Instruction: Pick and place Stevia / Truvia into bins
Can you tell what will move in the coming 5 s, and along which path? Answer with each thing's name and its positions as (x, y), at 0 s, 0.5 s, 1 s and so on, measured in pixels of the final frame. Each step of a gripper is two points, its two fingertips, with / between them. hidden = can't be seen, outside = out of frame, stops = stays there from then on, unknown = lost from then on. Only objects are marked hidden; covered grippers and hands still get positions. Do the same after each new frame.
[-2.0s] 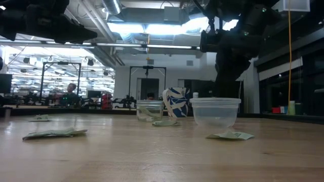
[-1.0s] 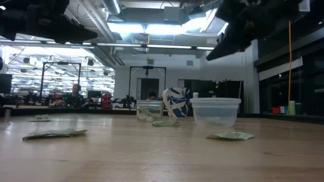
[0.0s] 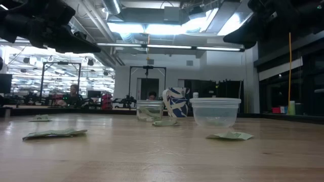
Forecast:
green sweetener packet: (40, 118) (40, 118) (40, 118) (40, 118) (40, 118) (40, 118) (40, 118) (41, 118) (46, 113) (57, 98) (71, 78)
robot's left gripper: (100, 50)/(95, 50) (102, 57)/(102, 54) (94, 73)/(97, 71) (63, 84)/(67, 83) (39, 101)/(40, 102) (43, 113)/(42, 113) (43, 118)/(42, 119) (41, 121)/(40, 122) (43, 120)/(43, 120) (57, 108)/(57, 108) (73, 77)/(73, 77)
robot's right gripper: (225, 38)/(224, 40) (224, 38)/(223, 39) (225, 39)/(224, 39) (228, 47)/(227, 48) (228, 47)/(227, 48) (228, 47)/(227, 48) (228, 47)/(227, 48) (227, 46)/(226, 47) (227, 46)/(226, 47) (227, 46)/(226, 47) (226, 50)/(225, 51)

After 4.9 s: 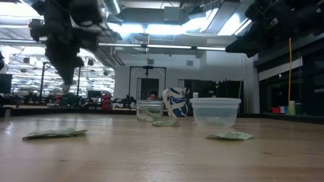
green sweetener packet: (66, 86) (85, 66) (101, 63) (122, 71) (147, 77) (152, 90) (151, 102) (153, 104) (155, 106) stops
robot's left gripper: (69, 85)/(69, 85) (91, 56)/(91, 56) (104, 58)/(104, 58) (123, 69)/(123, 69) (148, 73)/(148, 73) (151, 88)/(151, 88) (150, 101)/(150, 101) (154, 98)/(154, 98) (153, 98)/(153, 99) (152, 89)/(152, 90) (136, 65)/(135, 65)
robot's right gripper: (227, 49)/(226, 50) (223, 46)/(222, 47) (221, 39)/(220, 41) stops

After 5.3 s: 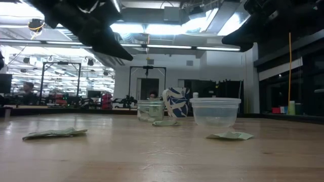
robot's left gripper: (132, 59)/(132, 59) (129, 44)/(129, 44) (122, 36)/(122, 36) (118, 32)/(118, 32) (118, 32)/(118, 32) (118, 32)/(118, 32) (118, 32)/(118, 32) (118, 32)/(118, 32) (118, 32)/(118, 32) (115, 39)/(115, 39) (116, 46)/(116, 46)
robot's right gripper: (223, 40)/(222, 41) (249, 60)/(249, 60) (312, 42)/(311, 42) outside outside outside outside outside outside outside outside

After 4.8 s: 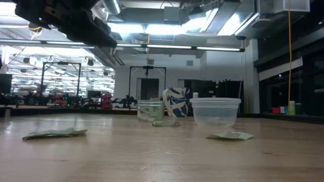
green sweetener packet: hidden hidden (276, 78) (239, 64) (227, 63) (222, 73) (216, 88) (212, 94) (213, 105) (216, 119) (216, 119)
robot's left gripper: (115, 45)/(115, 45) (119, 49)/(118, 49) (124, 55)/(124, 55) (127, 60)/(127, 60) (127, 61)/(127, 61) (127, 61)/(127, 61) (126, 62)/(126, 62) (126, 62)/(126, 62) (126, 62)/(126, 62) (126, 62)/(126, 62) (131, 50)/(130, 50)
robot's right gripper: outside outside (276, 81)/(276, 81) (239, 62)/(239, 62) (226, 60)/(226, 60) (222, 60)/(222, 60) (214, 87)/(214, 87) (212, 94)/(212, 94) (210, 93)/(210, 93) (209, 89)/(208, 91) (193, 45)/(193, 45)

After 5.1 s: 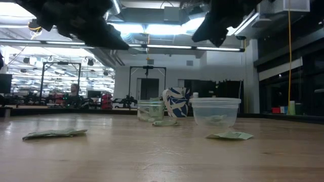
green sweetener packet: (230, 136) (230, 136) (230, 136) (230, 136) (230, 136) (230, 136) (230, 135) (225, 122) (220, 109) (214, 79) (208, 55)
robot's left gripper: (128, 48)/(128, 48) (107, 30)/(107, 30) (105, 30)/(105, 30) (108, 42)/(108, 42) (108, 44)/(108, 44) (108, 44)/(107, 44) (108, 44)/(108, 44) (107, 45)/(107, 45) (107, 45)/(107, 45) (104, 47)/(104, 47) (108, 49)/(108, 49)
robot's right gripper: (194, 40)/(194, 40) (214, 47)/(214, 47) (242, 58)/(241, 59) (233, 76)/(230, 78) (228, 105)/(223, 106) (227, 128)/(222, 126) (238, 156)/(234, 150) (233, 157)/(232, 156) (227, 143)/(227, 143) (211, 77)/(211, 77) (207, 53)/(207, 53)

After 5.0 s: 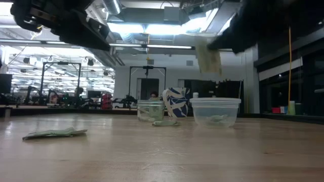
green sweetener packet: (208, 55) (213, 67) (213, 77) (215, 87) (216, 92) (215, 92) (213, 110) (212, 114) stops
robot's left gripper: (108, 49)/(108, 49) (123, 49)/(123, 49) (128, 56)/(128, 56) (129, 57)/(129, 57) (129, 57)/(129, 57) (129, 57)/(129, 57) (130, 58)/(130, 58) (130, 58)/(130, 58) (124, 47)/(124, 47) (105, 60)/(105, 60) (97, 47)/(97, 47)
robot's right gripper: (207, 53)/(207, 53) (211, 56)/(211, 56) (211, 75)/(211, 75) (213, 84)/(213, 84) (214, 90)/(214, 90) (213, 89)/(213, 89) (214, 88)/(213, 89) (214, 88)/(213, 89) (203, 75)/(202, 75) stops

